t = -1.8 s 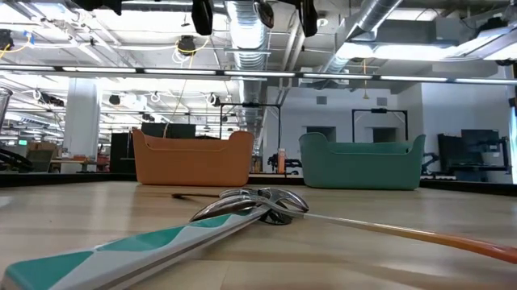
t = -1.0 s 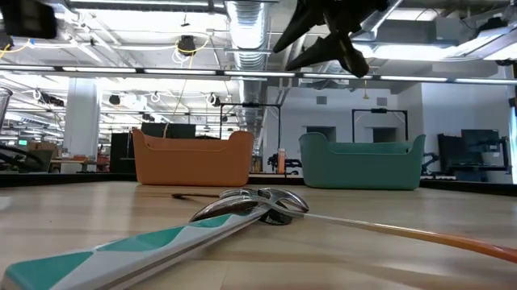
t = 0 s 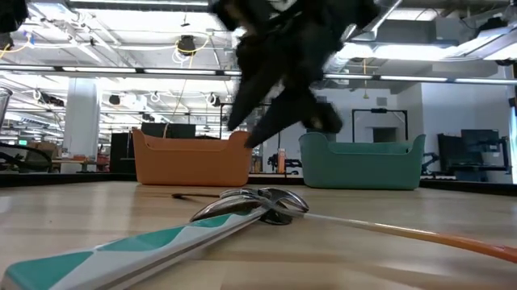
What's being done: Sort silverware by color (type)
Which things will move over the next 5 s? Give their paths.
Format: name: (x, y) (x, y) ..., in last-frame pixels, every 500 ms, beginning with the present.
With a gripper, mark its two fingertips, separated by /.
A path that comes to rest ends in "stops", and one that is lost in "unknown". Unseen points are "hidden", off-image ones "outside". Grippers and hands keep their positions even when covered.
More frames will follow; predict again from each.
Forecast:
plain silver spoon: (231, 196) (237, 197) (263, 192) (299, 132) (334, 80) (360, 101) (361, 135) hidden hidden hidden hidden
spoon with teal and white handle: (171, 240) (183, 244) (211, 248) (252, 251) (263, 252) stops
robot's left gripper: outside outside outside outside (85, 21)/outside (127, 48)/(132, 23) (141, 57)/(150, 39) (147, 60)/(160, 46) (151, 59)/(163, 46) (155, 58)/(163, 40) (150, 50)/(151, 30)
robot's right gripper: (236, 127)/(256, 145) (216, 174)/(245, 188) (253, 218)/(264, 221) (263, 134)/(265, 135) (352, 78)/(353, 78) (363, 102)/(363, 102) (364, 139)/(364, 138) (361, 153)/(361, 151) (353, 127)/(357, 130) (338, 102)/(340, 107) (370, 89)/(362, 99)

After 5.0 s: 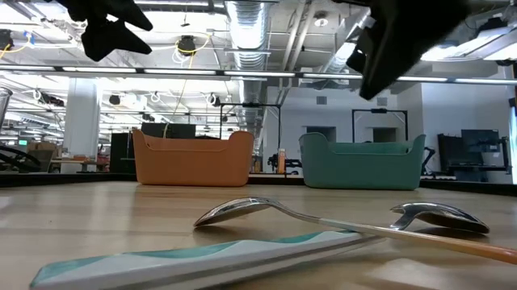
spoon with teal and white handle: (263, 252) (263, 252) (268, 251) (303, 246) (363, 225) (375, 151) (346, 57) (315, 14) (288, 8) (265, 6) hidden
spoon with orange handle: (357, 227) (357, 227) (357, 227) (360, 227) (371, 223) (258, 201) (178, 188) stops
robot's left gripper: (150, 50)/(151, 30) (132, 61)/(134, 37) (131, 59)/(134, 35) (131, 65)/(134, 42) (145, 65)/(149, 43) (173, 29)/(176, 2) (192, 11)/outside outside outside outside (191, 14)/(192, 12)
robot's right gripper: (370, 89)/(362, 99) (410, 140)/(366, 156) (434, 184)/(377, 186) (463, 248)/(389, 233) (448, 245)/(432, 241) (393, 152)/(392, 152) (347, 58)/(348, 59) outside outside outside outside/(257, 8)

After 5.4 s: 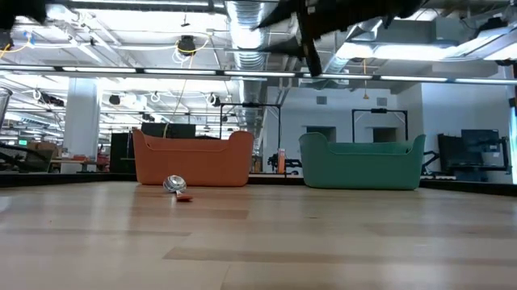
spoon with orange handle: (178, 188) (178, 188) (178, 188) (178, 188) (178, 188) (178, 188) (177, 188) (179, 167) (188, 94) hidden hidden
robot's left gripper: (58, 25)/(59, 22) outside outside (46, 41)/(52, 15) (37, 40)/(41, 14) (57, 42)/(62, 17) (66, 43)/(73, 20) (68, 44)/(76, 21) (84, 51)/(94, 31) (103, 60)/(115, 43) (148, 57)/(161, 41)
robot's right gripper: (250, 23)/(257, 45) (259, 58)/(268, 75) (268, 80)/(280, 96) (213, 127)/(230, 140) (177, 163)/(194, 171) (177, 166)/(191, 173) (170, 184)/(184, 190) (170, 186)/(171, 187) (171, 78)/(172, 78) (205, 77)/(206, 77) (216, 87)/(224, 91)

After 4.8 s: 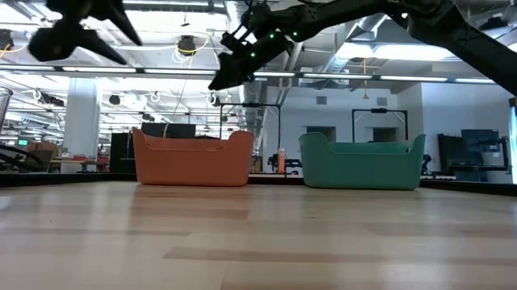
robot's left gripper: (125, 63)/(139, 47) (193, 30)/(202, 12) outside outside outside outside (118, 4)/(118, 4) (123, 16)/(123, 16) (122, 23)/(122, 23) (125, 35)/(125, 35) (131, 50)/(131, 50)
robot's right gripper: (210, 84)/(216, 85) (220, 37)/(221, 53) outside outside outside outside outside (386, 33)/(386, 34) (382, 40)/(382, 40) (413, 39)/(412, 39) (410, 63)/(409, 64)

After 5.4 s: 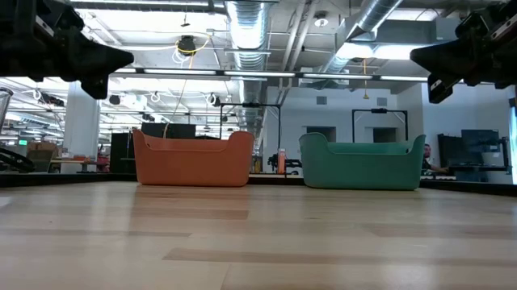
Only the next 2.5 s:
robot's right gripper: (412, 56)/(410, 58) (412, 65)/(410, 68) (412, 75)/(410, 77) stops

